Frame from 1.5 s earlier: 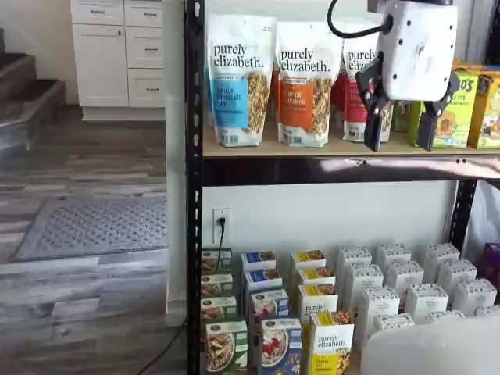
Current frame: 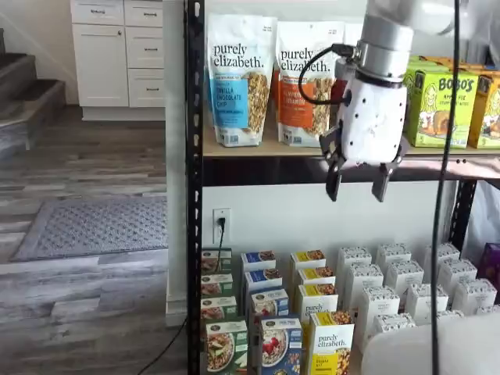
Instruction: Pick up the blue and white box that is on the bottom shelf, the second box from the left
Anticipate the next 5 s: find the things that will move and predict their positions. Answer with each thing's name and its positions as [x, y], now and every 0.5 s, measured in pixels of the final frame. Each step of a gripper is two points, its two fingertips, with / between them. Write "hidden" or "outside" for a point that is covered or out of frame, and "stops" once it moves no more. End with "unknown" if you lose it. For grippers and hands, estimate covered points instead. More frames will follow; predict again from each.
white gripper with black fingers: [334, 201]/[380, 202] [319, 230]/[363, 230] [305, 256]/[347, 256] [295, 276]/[334, 276] [286, 290]/[325, 291] [282, 302]/[319, 302] [278, 312]/[315, 310] [274, 319]/[310, 316] [271, 324]/[306, 321] stops

